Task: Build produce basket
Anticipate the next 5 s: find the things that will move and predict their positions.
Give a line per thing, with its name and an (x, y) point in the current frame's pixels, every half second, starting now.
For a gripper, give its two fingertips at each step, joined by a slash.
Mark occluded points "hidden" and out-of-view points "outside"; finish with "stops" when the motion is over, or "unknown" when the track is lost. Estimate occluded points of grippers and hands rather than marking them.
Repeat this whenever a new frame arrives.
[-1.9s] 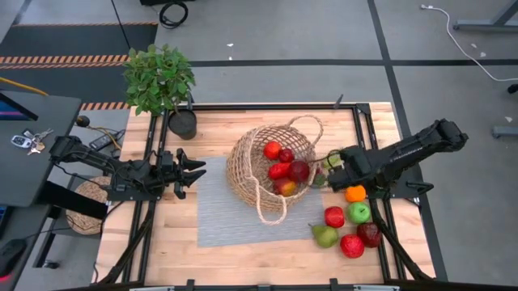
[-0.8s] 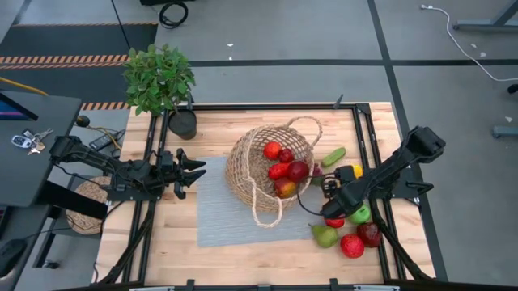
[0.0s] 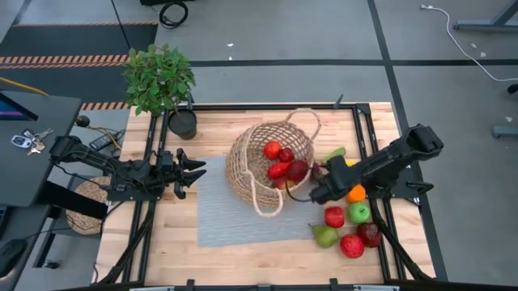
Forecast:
green pear: (325, 236) (325, 236) (325, 236) (325, 236) (325, 236) (325, 236) hidden (325, 236) (321, 238) (320, 238) (315, 226)
yellow bell pepper: (349, 169) (349, 171) (345, 173) (341, 175) (338, 177) stops
red pepper: (280, 170) (278, 165) (275, 164) (271, 164) (268, 165) (265, 169) stops
robot's right gripper: (337, 177)/(355, 171) (338, 177)/(353, 163) (339, 177)/(353, 163) (339, 177)/(352, 163) (321, 180)/(332, 166) (321, 208)/(331, 192) (310, 242)/(320, 225) (315, 240)/(330, 225) (315, 247)/(331, 233) (316, 246)/(329, 232) (314, 234)/(327, 219)

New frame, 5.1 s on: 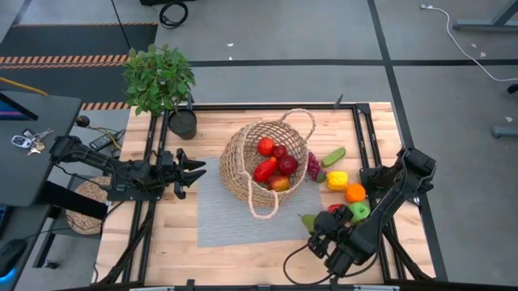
green pear: (314, 223) (305, 212) (294, 188) (278, 165) (275, 148) (274, 148) (272, 148) (273, 147) (268, 149) (260, 159) hidden
robot's right gripper: (312, 232)/(324, 216) (303, 223)/(314, 205) (294, 199)/(305, 178) (276, 176)/(284, 154) (280, 158)/(277, 143) (280, 160)/(273, 150) (275, 160)/(270, 146) (277, 160)/(277, 139) (271, 156)/(275, 138) (261, 167)/(262, 150) (262, 168)/(263, 149)

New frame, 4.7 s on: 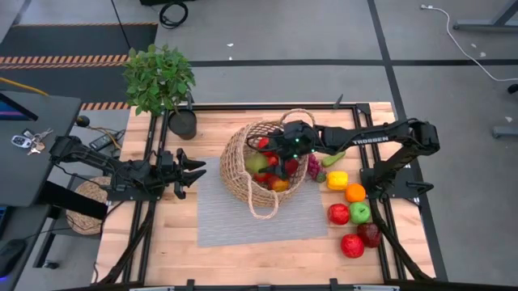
yellow bell pepper: (337, 180) (337, 180) (337, 180) (337, 180) (337, 180) (337, 179) (331, 176) (312, 160) (301, 146) (290, 132) (280, 133)
robot's right gripper: (259, 171)/(259, 153) (266, 161)/(268, 140) (302, 191)/(305, 171) (329, 195)/(336, 178) (336, 187)/(341, 168) (338, 190)/(342, 172) (333, 186)/(336, 172) (311, 171)/(314, 155) (291, 156)/(292, 133) (288, 138)/(290, 118) (279, 138)/(272, 130)

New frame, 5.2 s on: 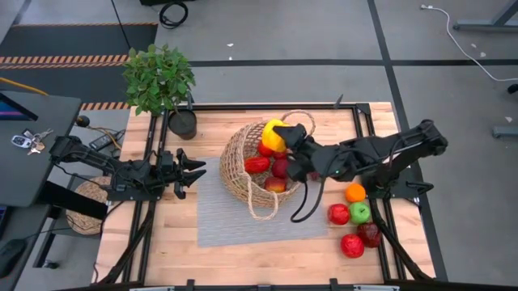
yellow bell pepper: (276, 136) (282, 126) (272, 135) (262, 144) (254, 148) (251, 148) stops
robot's right gripper: (280, 138)/(274, 129) (279, 138)/(283, 117) (273, 151)/(279, 137) (260, 161)/(266, 147) (248, 155)/(253, 139) (256, 152)/(261, 132) (292, 116)/(304, 97) (319, 134)/(329, 118) (328, 166)/(330, 148) (325, 185)/(329, 168) (323, 217)/(329, 199)

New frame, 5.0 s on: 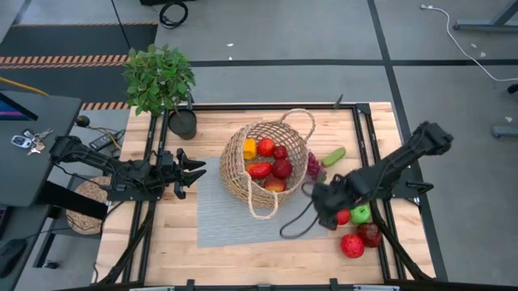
red apple: (338, 214) hidden (338, 214) (338, 214) hidden hidden (293, 175) (278, 157) (273, 154) (270, 152) (268, 152)
robot's right gripper: (323, 217)/(329, 199) (327, 219)/(335, 199) (330, 217)/(343, 200) (332, 225)/(343, 207) (333, 224)/(343, 209) (309, 215)/(316, 198) (281, 184)/(287, 163) (267, 168)/(270, 146) (266, 165)/(262, 142) (267, 160)/(257, 144) (261, 160)/(255, 140)

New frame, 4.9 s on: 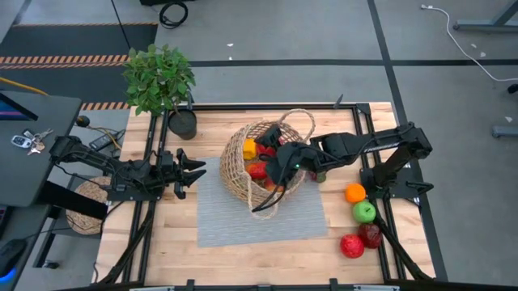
red apple: (268, 151) (269, 154) (269, 156) (269, 164) (268, 169) (266, 170) (260, 176) stops
robot's right gripper: (264, 159)/(255, 142) (257, 153)/(266, 134) (258, 156)/(271, 143) (257, 168)/(267, 154) (259, 172)/(268, 157) (258, 167)/(266, 150) (265, 187)/(272, 165) (302, 219)/(311, 200) (334, 252)/(339, 232) (345, 260)/(344, 238) (358, 255)/(355, 233)

